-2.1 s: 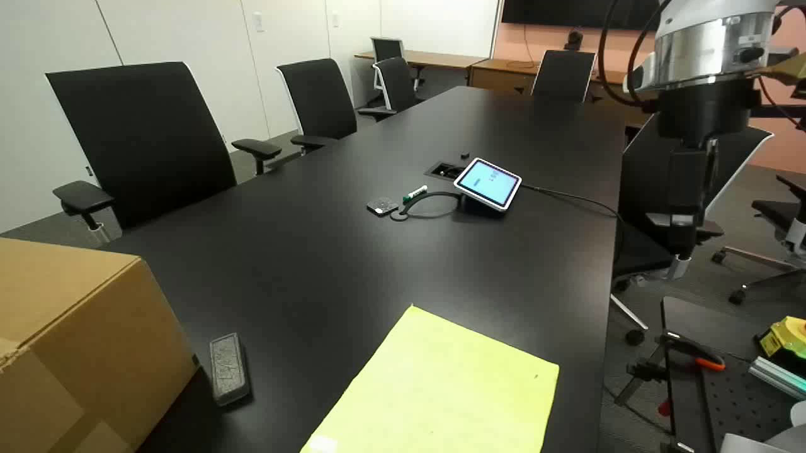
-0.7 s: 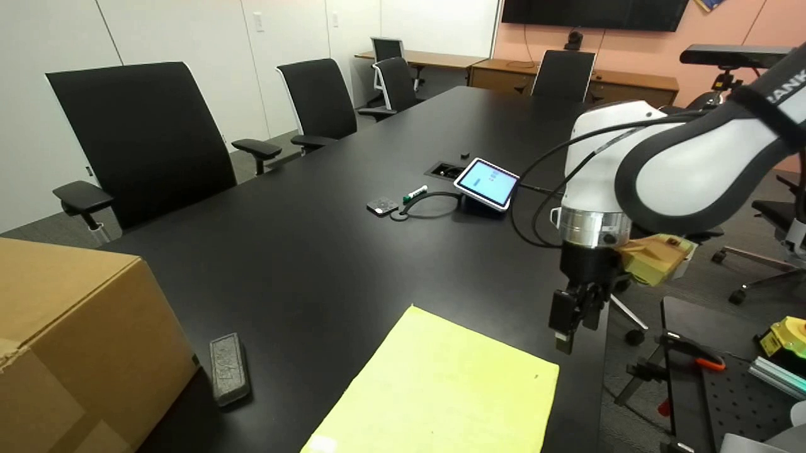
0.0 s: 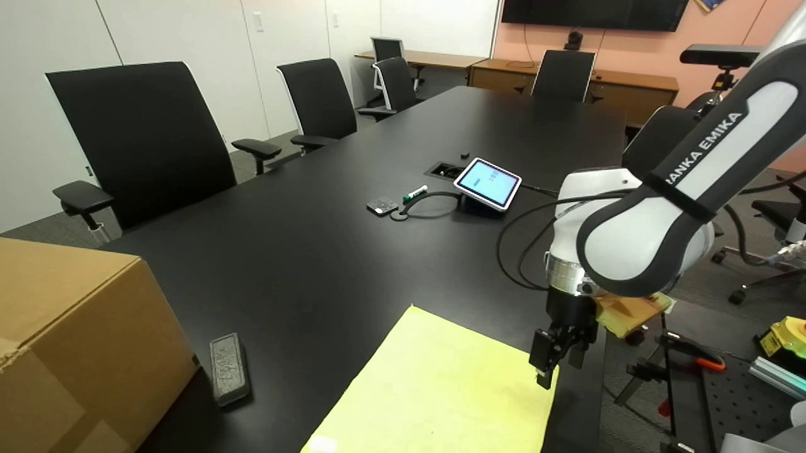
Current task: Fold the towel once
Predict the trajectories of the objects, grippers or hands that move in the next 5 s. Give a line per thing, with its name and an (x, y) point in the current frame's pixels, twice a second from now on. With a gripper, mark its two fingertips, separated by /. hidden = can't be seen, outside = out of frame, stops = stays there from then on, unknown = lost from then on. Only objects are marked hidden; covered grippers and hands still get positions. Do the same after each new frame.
yellow towel: (442, 408) (442, 408) (442, 408) (442, 408) (442, 408) (442, 408) (442, 408) (441, 407) (440, 405) (436, 403) (424, 403)
gripper: (573, 365)/(545, 384) (567, 370)/(537, 389) (562, 367)/(529, 383) (560, 370)/(527, 386) (550, 370)/(525, 384) (541, 370)/(523, 379) (537, 373)/(528, 377) (540, 375)/(537, 376) (537, 367)/(535, 368) (506, 333)/(505, 334) (466, 318)/(464, 319)

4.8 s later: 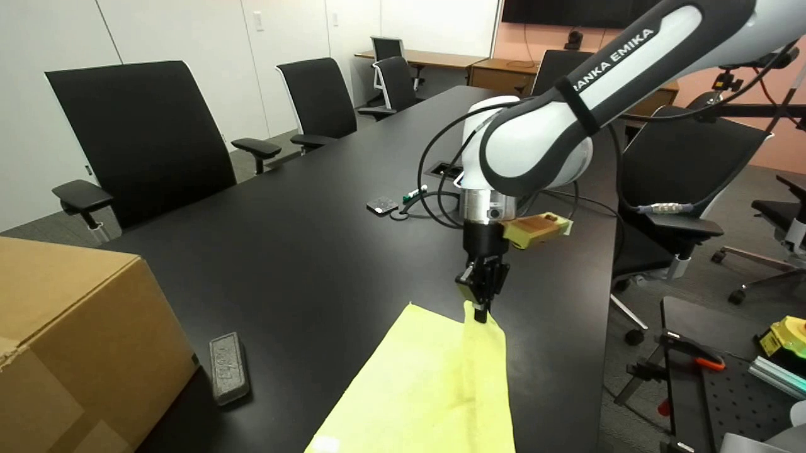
yellow towel: (429, 401) (415, 405) (409, 406) stops
gripper: (484, 319)/(482, 320) (439, 317)/(437, 318) (416, 315)/(414, 316) (426, 314)/(422, 316) (433, 303)/(407, 314) (462, 332)/(436, 359) (503, 388)/(501, 434) (508, 439)/outside outside outside outside

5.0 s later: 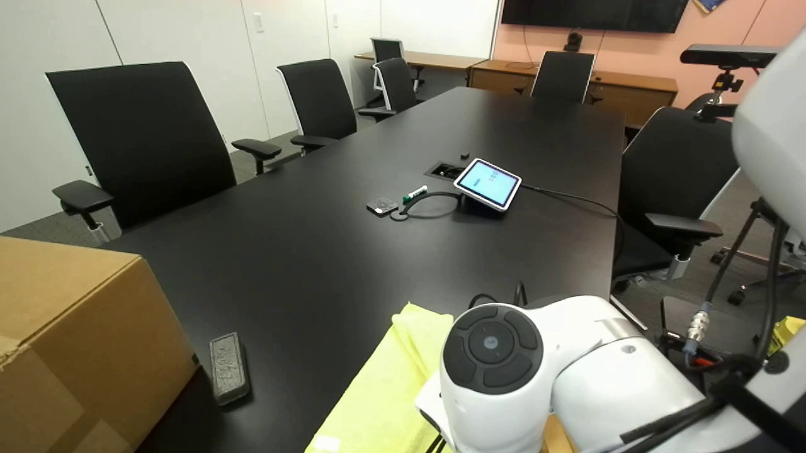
yellow towel: (408, 408) (406, 408) (399, 405) (390, 401) hidden (378, 395) stops
gripper: outside outside (475, 445)/(475, 447) (413, 405)/(413, 407) (351, 407)/(351, 409) (309, 416)/(309, 418) (294, 384)/(294, 403) (336, 296)/(325, 339) (405, 273)/(383, 312) (462, 272)/(434, 304) (535, 262)/(510, 292)

